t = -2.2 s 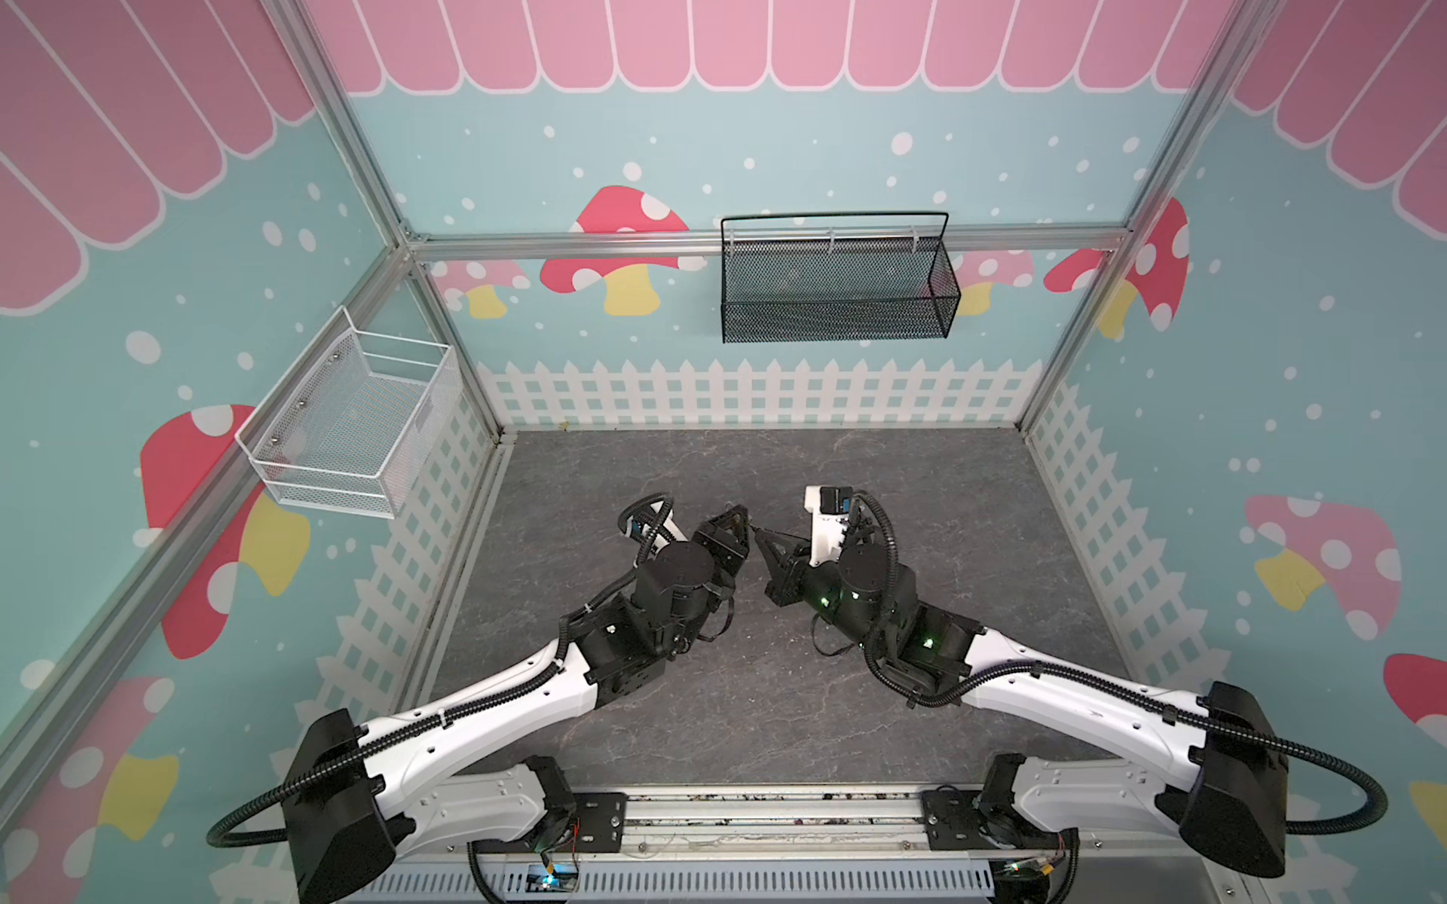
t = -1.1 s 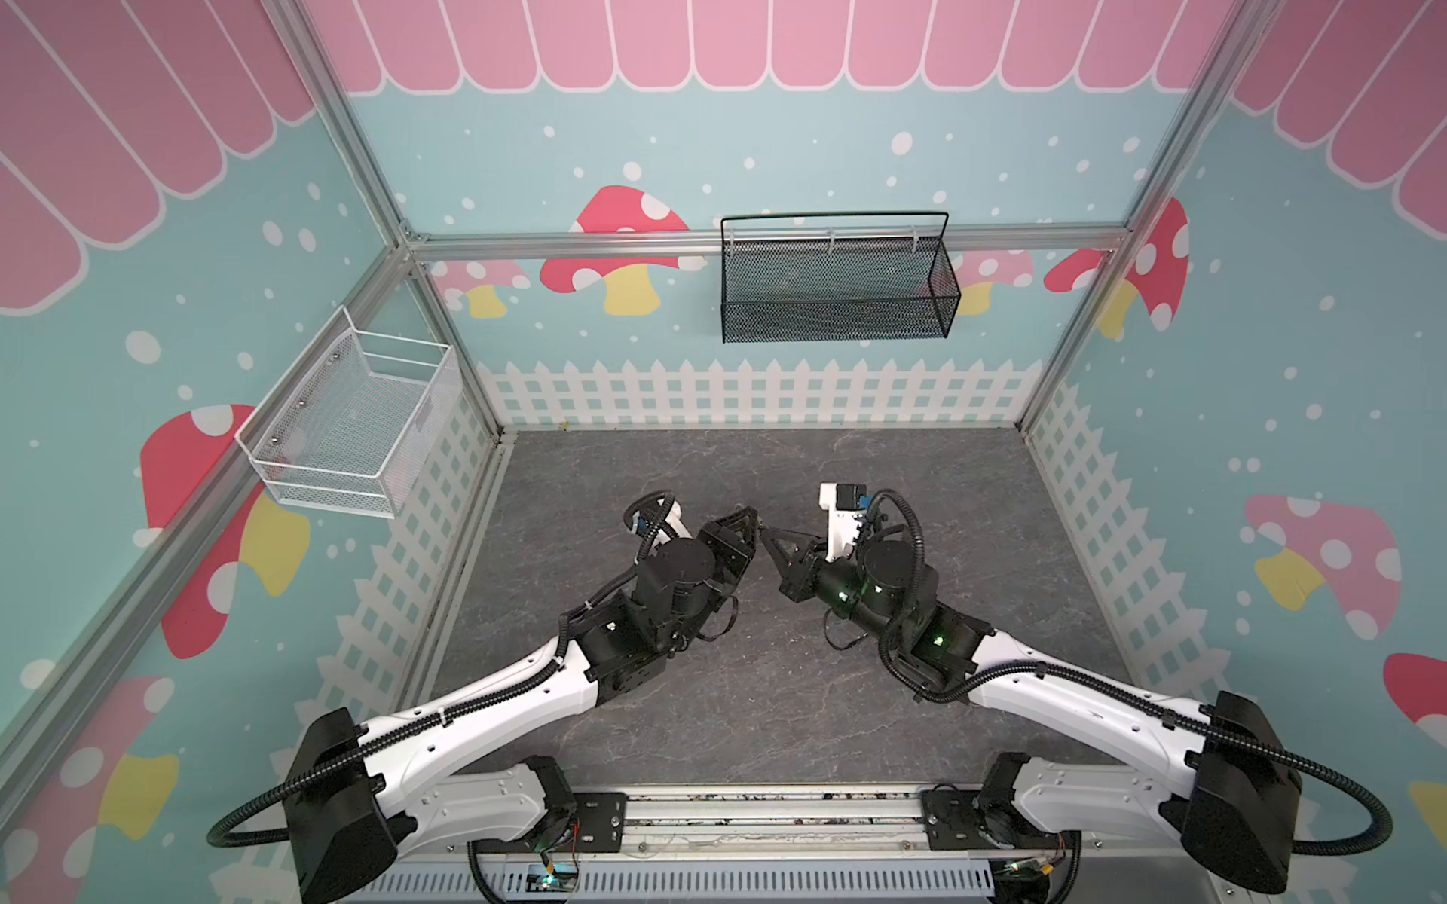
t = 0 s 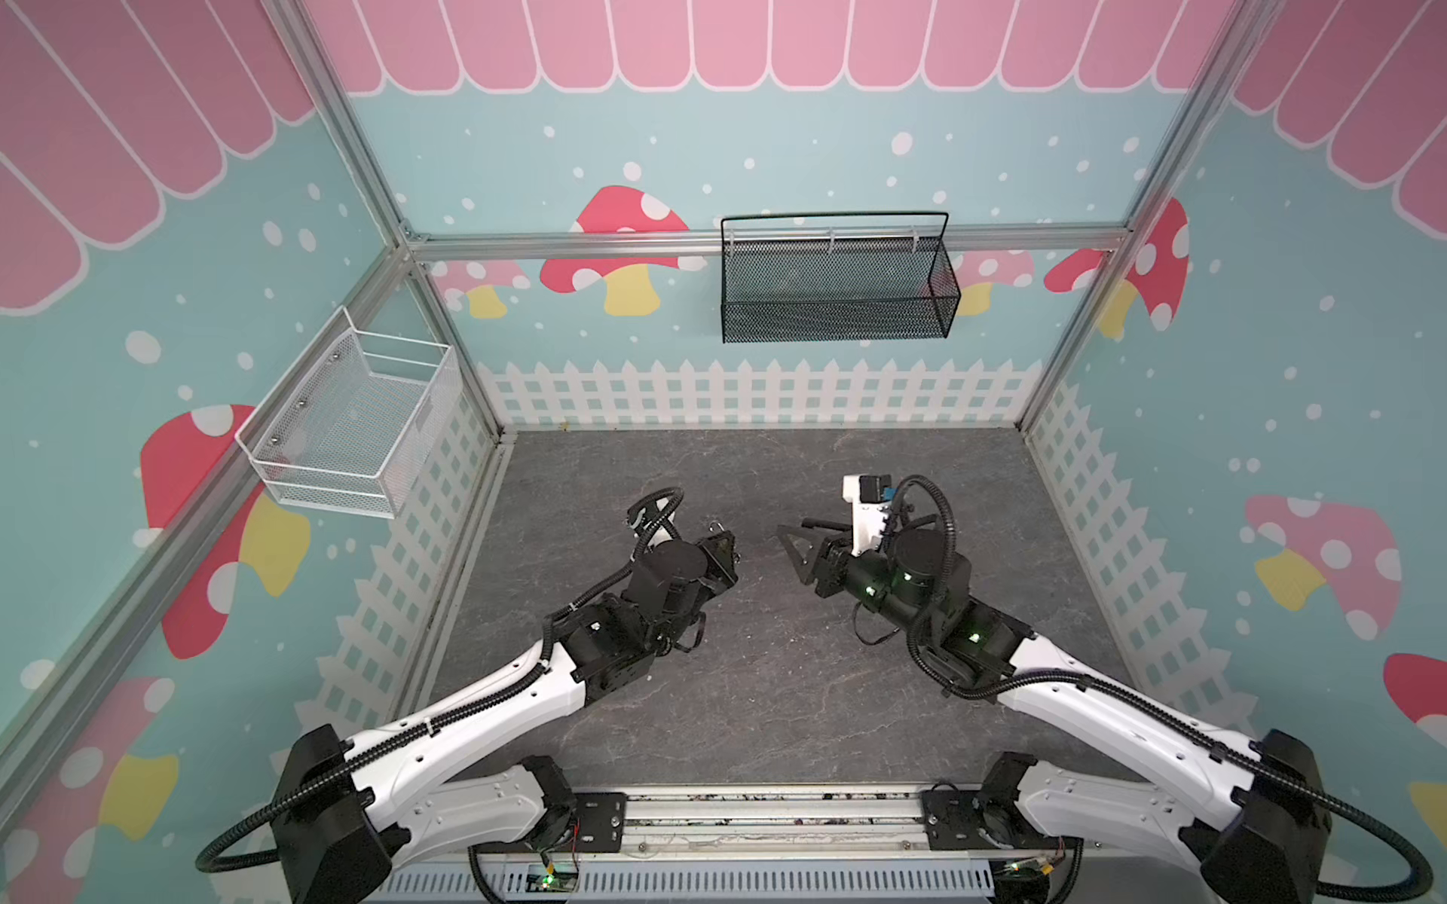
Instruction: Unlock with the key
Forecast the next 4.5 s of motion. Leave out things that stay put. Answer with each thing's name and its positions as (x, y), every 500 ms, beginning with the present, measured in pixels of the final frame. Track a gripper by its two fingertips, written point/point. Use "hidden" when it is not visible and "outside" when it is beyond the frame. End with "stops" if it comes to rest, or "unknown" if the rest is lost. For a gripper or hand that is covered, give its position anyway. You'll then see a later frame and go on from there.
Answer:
small brass padlock: (719, 529) (730, 574) (753, 567) (755, 567) (755, 567) (754, 571) (753, 574) hidden hidden (746, 658)
small silver key: (715, 522) (730, 570) (757, 565) (758, 565) (760, 565) (760, 570) (760, 574) hidden (763, 654) (759, 648)
robot's left gripper: (722, 542)/(729, 538) (726, 585)/(736, 588) (747, 576)/(757, 581) (749, 574)/(758, 578) (750, 573)/(759, 577) (748, 576)/(757, 581) (742, 589)/(751, 593) (738, 651)/(748, 653) (641, 570)/(699, 561) (536, 561)/(592, 547)
robot's right gripper: (780, 527)/(801, 525) (769, 528)/(802, 516) (753, 548)/(789, 533) (749, 547)/(787, 531) (749, 539)/(787, 522) (754, 548)/(792, 529) (789, 551)/(832, 535) (866, 540)/(917, 540) (953, 540)/(1010, 557) (947, 554)/(1003, 561)

